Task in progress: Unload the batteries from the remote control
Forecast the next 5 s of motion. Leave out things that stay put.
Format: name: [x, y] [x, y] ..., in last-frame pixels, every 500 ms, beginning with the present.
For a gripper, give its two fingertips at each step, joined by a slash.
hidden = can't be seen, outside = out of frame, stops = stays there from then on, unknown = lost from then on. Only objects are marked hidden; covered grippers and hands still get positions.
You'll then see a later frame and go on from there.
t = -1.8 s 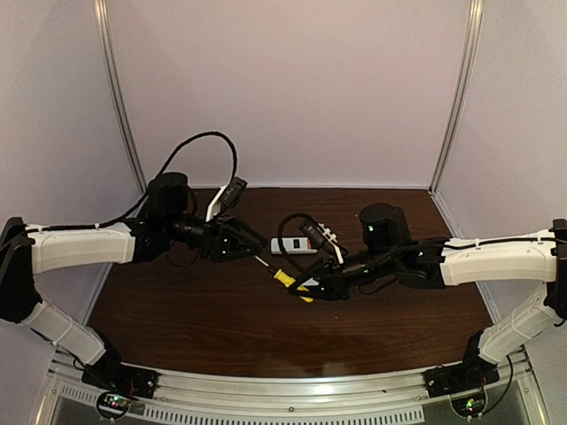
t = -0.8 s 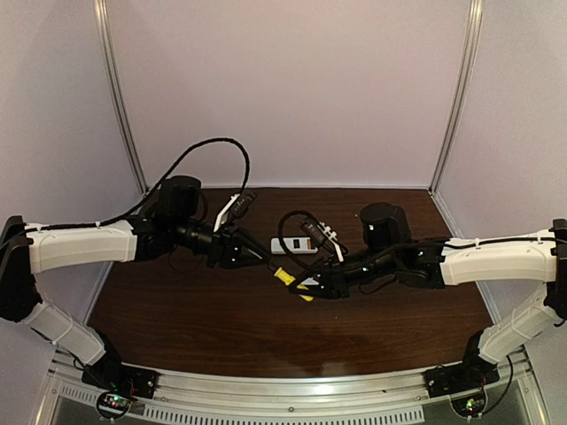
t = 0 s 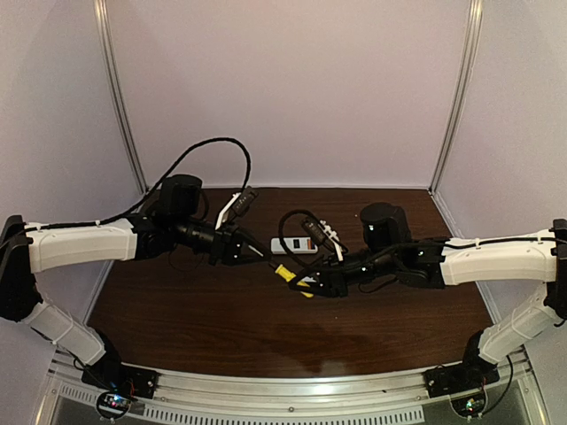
yellow-handled screwdriver: [287, 275] [287, 273] [287, 274] [295, 259] [304, 242] [306, 234] [306, 233] [306, 232] [310, 234] [323, 239] [343, 241]
left gripper: [269, 259]/[272, 256] [274, 260]/[275, 257] [271, 259]/[273, 255] [277, 244]/[279, 241] [284, 229]/[284, 227] [287, 221]/[287, 219] [286, 219]/[286, 218] [286, 219]/[286, 217] [282, 224]/[282, 220] [269, 233]/[267, 224] [254, 231]/[243, 222]
right gripper: [288, 285]/[296, 275] [288, 283]/[296, 274] [288, 284]/[296, 274] [291, 269]/[301, 257] [301, 243]/[305, 236] [300, 234]/[304, 227] [299, 233]/[302, 226] [299, 232]/[302, 226] [302, 234]/[305, 228] [315, 240]/[319, 233] [336, 241]/[340, 235]

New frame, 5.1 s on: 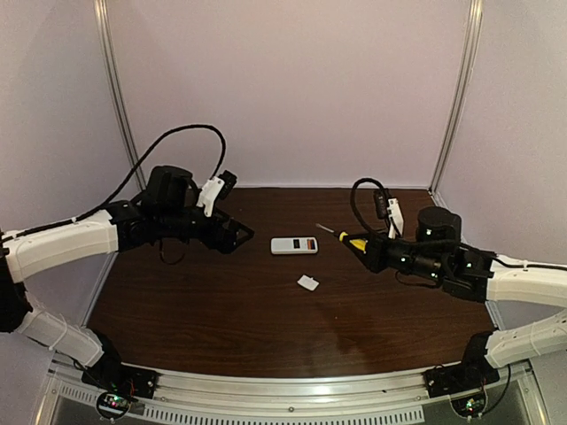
yellow-handled screwdriver: [349, 239] [362, 245] [375, 250] [375, 257] [373, 257] [370, 259] [372, 257] [375, 256] [377, 257] stops
white remote control: [294, 245] [294, 245] [294, 245] [294, 245] [294, 245] [295, 246] [291, 241] [285, 253] [282, 286] [287, 319] [290, 321]
purple battery: [313, 244] [313, 244] [313, 244] [313, 244] [313, 244] [313, 244] [310, 238] [306, 249] [304, 283] [310, 317] [313, 319]
left gripper: [254, 234]/[239, 224] [263, 253]/[249, 244] [272, 272]/[259, 264] [282, 245]/[272, 237] [285, 252]/[278, 239] [285, 255]/[280, 239] [281, 251]/[276, 234] [275, 265]/[269, 246] [270, 300]/[265, 279] [273, 333]/[270, 311] [277, 333]/[274, 312]
right gripper: [343, 240]/[346, 234] [356, 246]/[360, 239] [369, 251]/[373, 245] [369, 257]/[372, 251] [367, 258]/[371, 251] [364, 260]/[368, 253] [365, 258]/[369, 251] [368, 257]/[372, 251] [371, 258]/[375, 251] stops

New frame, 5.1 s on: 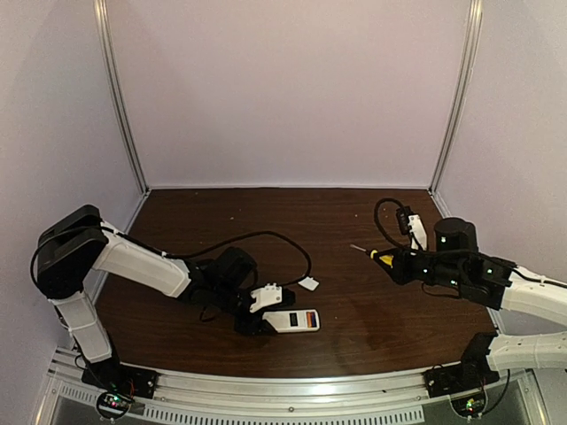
yellow-handled screwdriver: [379, 257] [378, 257] [376, 257] [375, 257] [375, 256] [374, 255] [373, 254] [372, 254] [372, 252] [372, 246] [370, 244]
white remote control: [291, 321] [291, 321] [291, 321] [291, 321] [291, 321] [291, 321] [291, 321] [291, 320] [291, 310] [289, 277] [273, 243]
purple battery: [313, 319] [313, 319] [313, 319] [313, 319] [313, 319] [313, 319] [313, 319] [313, 318] [314, 309] [314, 276] [297, 239]
left gripper: [277, 333]/[275, 312] [279, 318]/[272, 303] [280, 303]/[269, 294] [280, 307]/[267, 298] [279, 325]/[265, 311] [279, 334]/[268, 314] [283, 335]/[275, 312] [288, 332]/[283, 310] [290, 322]/[287, 301] [290, 290]/[287, 267] [273, 257]/[269, 233]
right gripper: [373, 258]/[377, 251] [372, 258]/[375, 251] [370, 258]/[374, 251] [369, 257]/[373, 251] [369, 257]/[372, 251] [368, 256]/[372, 250] [367, 255]/[371, 249] [367, 255]/[370, 249] [367, 254]/[370, 248] [367, 248]/[370, 242] [364, 245]/[368, 239]

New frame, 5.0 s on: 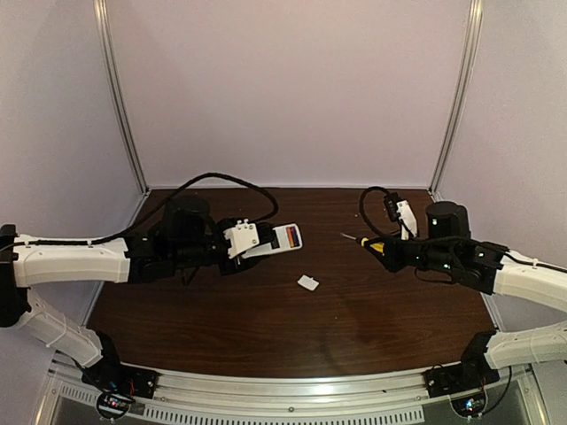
yellow-handled screwdriver: [369, 244] [362, 241] [354, 239] [344, 245] [335, 252] [323, 259] [315, 264] [314, 265] [312, 266] [310, 268] [309, 270]
white remote control: [271, 241] [254, 255] [254, 261] [254, 263] [254, 265] [255, 267] [257, 273] [258, 274] [258, 274] stops
purple battery: [295, 236] [279, 252] [280, 260] [279, 262] [279, 264] [280, 267] [282, 275] [282, 276] [283, 277] [283, 279] [282, 282]
left gripper: [271, 255]/[267, 230] [251, 268]/[248, 244] [250, 274]/[249, 250] [249, 276]/[249, 251] [248, 277]/[248, 253] [249, 279]/[249, 255] [251, 284]/[252, 261] [251, 285]/[253, 261] [252, 286]/[254, 262] stops
right gripper: [364, 245]/[368, 239] [356, 243]/[360, 236] [348, 242]/[352, 235] [339, 249]/[343, 241] [330, 256]/[334, 247] [319, 263]/[323, 255] [311, 268]/[314, 260] [310, 270]/[313, 262] [309, 270]/[312, 262] [306, 272]/[309, 264] [305, 274]/[308, 266]

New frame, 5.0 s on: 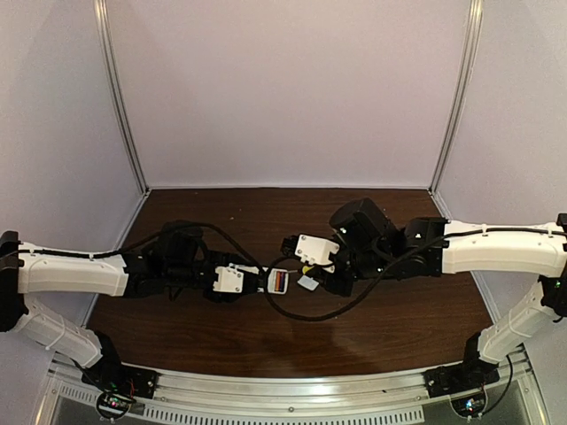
yellow-handled screwdriver: [309, 270] [305, 276] [302, 281] [301, 280] [301, 280] [301, 280] [299, 280] stops
right gripper: [306, 274]/[308, 266] [302, 279]/[305, 271] [299, 284]/[302, 276] [299, 283]/[302, 275] [299, 283]/[302, 275] [299, 283]/[302, 275] [298, 283]/[300, 275] [296, 284]/[298, 276] stops

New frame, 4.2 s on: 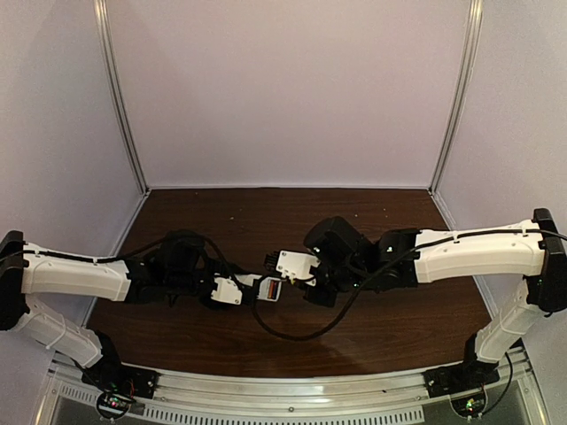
yellow-handled screwdriver: [295, 281] [295, 279] [296, 277] [296, 275] [293, 275] [291, 272] [289, 273] [289, 273] [290, 274] [290, 274] [306, 264]
white remote control: [253, 287] [252, 285] [251, 284] [250, 282] [247, 282] [245, 280] [245, 281] [245, 281] [244, 281] [243, 280] [242, 271]
purple battery: [275, 290] [273, 288] [272, 286] [271, 284] [268, 285] [266, 281] [265, 282] [266, 282] [265, 281] [264, 281] [265, 291]
left gripper: [246, 298]/[251, 274] [246, 297]/[250, 273] [246, 296]/[248, 272] [245, 295]/[247, 271] [244, 295]/[245, 271] [243, 292]/[244, 268] [242, 293]/[243, 269] [242, 293]/[243, 269] [242, 293]/[242, 269] [241, 292]/[241, 268] [241, 284]/[240, 260]
right gripper: [293, 284]/[296, 276] [293, 282]/[295, 274] [292, 281]/[295, 273] [292, 279]/[294, 271] [289, 279]/[292, 271] [286, 275]/[289, 268] [284, 276]/[287, 268] [285, 277]/[287, 269] [285, 277]/[288, 269] [286, 278]/[289, 270] [302, 267]/[305, 260]

